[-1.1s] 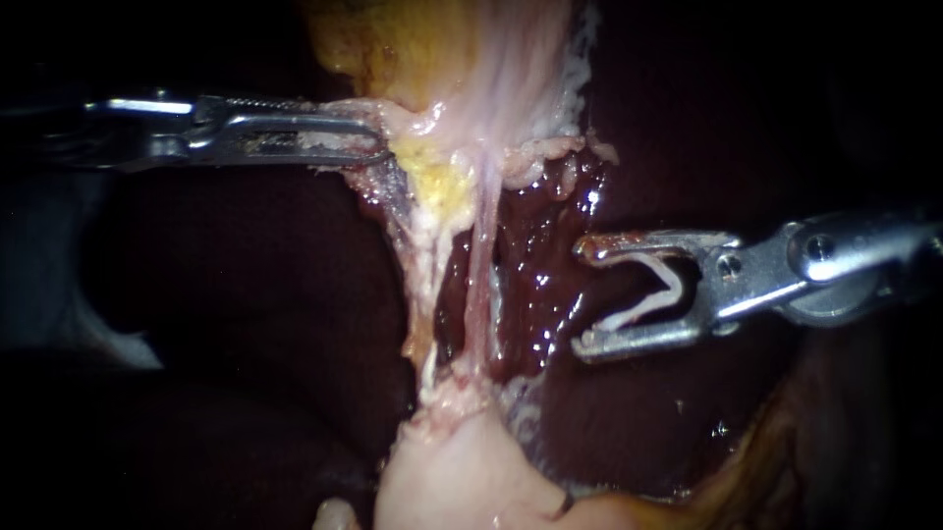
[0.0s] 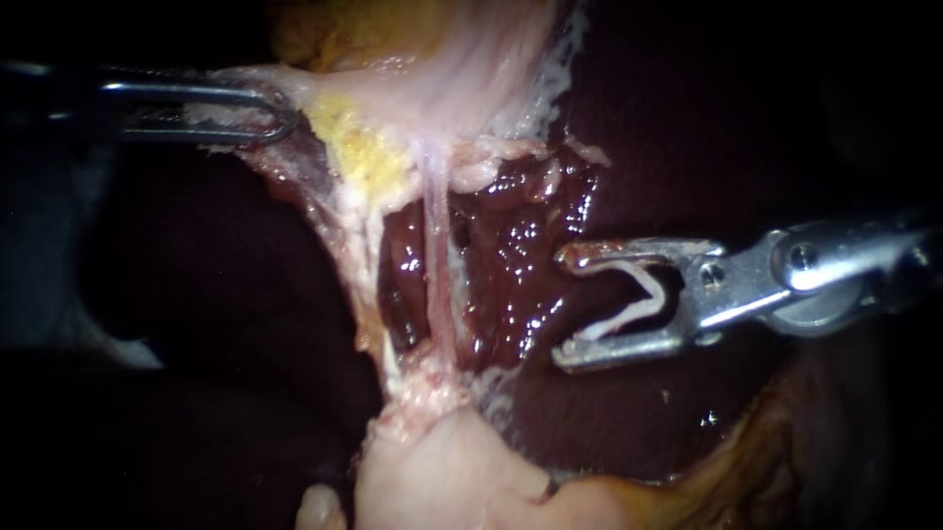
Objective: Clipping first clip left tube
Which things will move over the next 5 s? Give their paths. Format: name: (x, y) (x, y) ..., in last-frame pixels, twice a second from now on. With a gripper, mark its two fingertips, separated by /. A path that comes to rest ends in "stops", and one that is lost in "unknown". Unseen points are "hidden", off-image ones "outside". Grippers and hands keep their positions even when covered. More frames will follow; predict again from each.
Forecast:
white surgical clip: (622, 300) (513, 352) (457, 366) (420, 379) (387, 397) (353, 415) (336, 426) (322, 435) (316, 440) stops
whitish tissue tube: (364, 294) (364, 297) (363, 298) (359, 303) (353, 310) (347, 317) (340, 325) (333, 334) stops
pink tissue tube: (438, 258) (435, 259) (436, 260) (434, 263) (430, 268) (427, 273) (423, 278) (419, 283) stops
left gripper: (289, 109)/(296, 124) (288, 111)/(295, 126) (285, 116)/(292, 130) (285, 119)/(291, 132) (285, 120)/(291, 134) (286, 122)/(292, 135) (285, 124)/(291, 138) stops
right gripper: (560, 256)/(557, 358) (456, 309)/(451, 412) (404, 327)/(401, 422) (370, 344)/(366, 431) (338, 364)/(334, 449) (306, 385)/(301, 466) (289, 398)/(281, 476) (277, 409)/(265, 484) (272, 419)/(260, 481) (272, 427)/(264, 470) (271, 436)/(267, 459)

